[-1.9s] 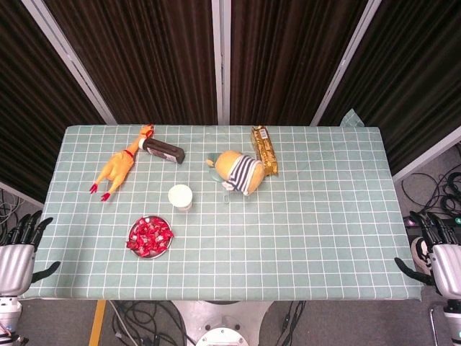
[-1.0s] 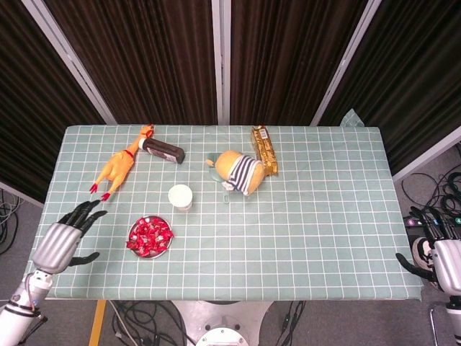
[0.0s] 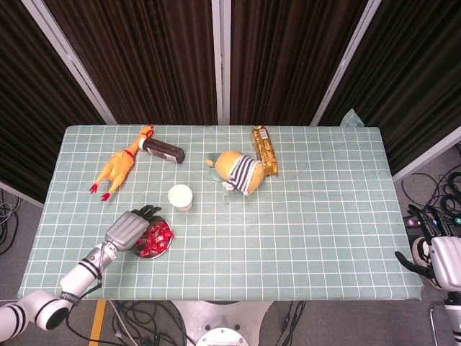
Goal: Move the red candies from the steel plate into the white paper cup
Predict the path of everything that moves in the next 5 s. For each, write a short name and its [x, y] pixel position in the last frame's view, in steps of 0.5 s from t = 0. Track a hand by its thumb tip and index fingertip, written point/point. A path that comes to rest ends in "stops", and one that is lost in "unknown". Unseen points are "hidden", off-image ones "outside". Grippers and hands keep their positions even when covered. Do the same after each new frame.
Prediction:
red wrapped candy: [150, 230] [150, 231] [149, 235] [145, 233] [156, 207] [169, 199] [180, 196] [185, 199] stops
red wrapped candy: [156, 231] [155, 232] [154, 236] [151, 236] [161, 211] [160, 208] stops
left robot hand: [143, 247]/[162, 218] [146, 246]/[159, 225] [146, 241]/[155, 231] [144, 240]/[153, 228] [154, 213]/[162, 202] [166, 202]/[173, 193] [175, 195]/[184, 185] [173, 195]/[187, 173] [147, 210]/[153, 190] [151, 212]/[155, 195] [158, 215]/[162, 200]
right robot hand: [395, 252]/[408, 205] [395, 252]/[408, 206] [395, 252]/[409, 206] [396, 252]/[410, 206] [398, 252]/[412, 206] [401, 252]/[416, 206] [405, 251]/[420, 205] stops

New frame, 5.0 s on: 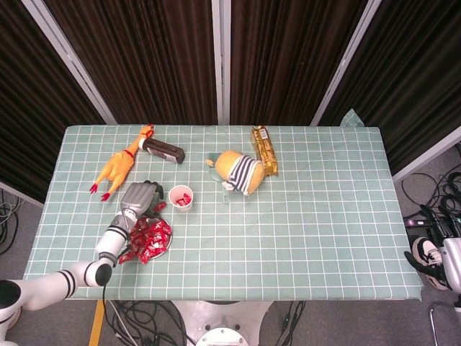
red wrapped candy: [159, 207] [160, 206] [158, 202] [158, 189] [174, 193] [181, 199] stops
left robot hand: [158, 215]/[162, 200] [160, 211]/[163, 200] [159, 206]/[162, 197] [159, 193]/[161, 183] [174, 198]/[177, 188] [173, 200]/[181, 178] [133, 230]/[138, 206] [121, 252]/[124, 231] [120, 264]/[122, 245] [123, 263]/[125, 248] [123, 260]/[123, 251]

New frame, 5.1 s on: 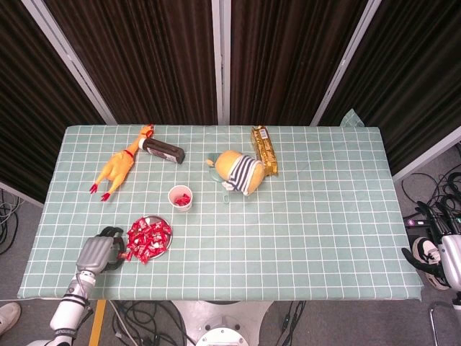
red wrapped candy: [125, 256] [115, 248] [130, 206] [168, 189] [176, 196] [179, 200] stops
red wrapped candy: [156, 227] [156, 227] [156, 227] [156, 227] [156, 227] [156, 227] [156, 227] hidden [156, 230] [153, 233] [150, 236]
left robot hand: [123, 259]/[122, 252] [112, 252]/[111, 244] [127, 210]/[126, 203] [164, 192]/[166, 184] [171, 198]/[174, 187] [161, 205]/[171, 175] [145, 251]/[160, 220] [151, 259]/[162, 229] [146, 257]/[159, 226] [144, 253]/[158, 230] [142, 251]/[154, 234]

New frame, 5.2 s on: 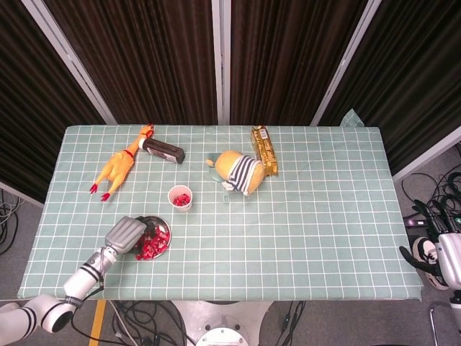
red wrapped candy: [149, 237] [147, 238] [147, 231] [156, 210] [178, 192] [179, 194] [181, 194] stops
red wrapped candy: hidden hidden [134, 234] [123, 237] stops
left robot hand: [141, 251]/[153, 236] [143, 246]/[152, 234] [141, 239]/[145, 227] [152, 211]/[153, 204] [174, 193]/[175, 186] [175, 195]/[177, 187] [174, 194]/[178, 186] [162, 192]/[169, 177] [134, 215]/[141, 198] [123, 237]/[128, 222] [122, 242]/[126, 229]

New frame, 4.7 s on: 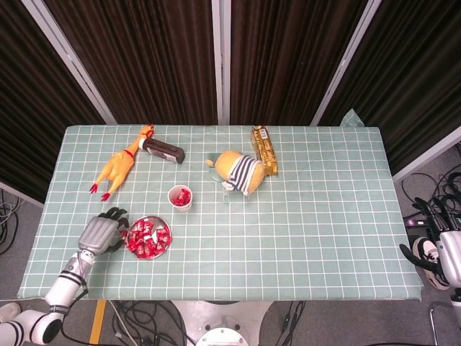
red wrapped candy: [124, 237] [124, 238] [124, 240] [121, 235] [127, 217] [164, 196] [177, 198] stops
left robot hand: [122, 241]/[128, 227] [121, 243]/[126, 230] [122, 244]/[126, 232] [120, 240]/[123, 230] [127, 222]/[129, 213] [163, 201]/[166, 192] [177, 198]/[188, 179] [155, 208]/[164, 180] [141, 243]/[150, 219] [143, 247]/[151, 230] [138, 248]/[145, 232]
right robot hand: [400, 244]/[414, 199] [400, 245]/[414, 199] [400, 245]/[415, 199] [401, 245]/[415, 200] [401, 245]/[415, 200] [402, 246]/[417, 200] [403, 245]/[418, 200] [393, 251]/[401, 205] [388, 252]/[392, 208] stops

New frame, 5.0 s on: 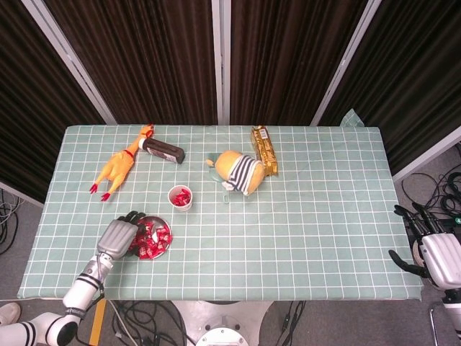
red wrapped candy: [139, 239] [138, 240] [137, 239] [157, 213] [177, 197] [179, 195] stops
left robot hand: [138, 248]/[145, 231] [138, 247]/[143, 234] [138, 244]/[143, 233] [158, 218]/[162, 209] [179, 203]/[182, 192] [179, 200]/[187, 185] [161, 209]/[170, 186] [148, 234]/[153, 218] stops
right robot hand: [389, 250]/[395, 206] [390, 250]/[397, 206] [391, 250]/[398, 205] [393, 250]/[400, 205] [395, 249]/[403, 205] [398, 249]/[406, 205] [395, 248]/[403, 204] stops

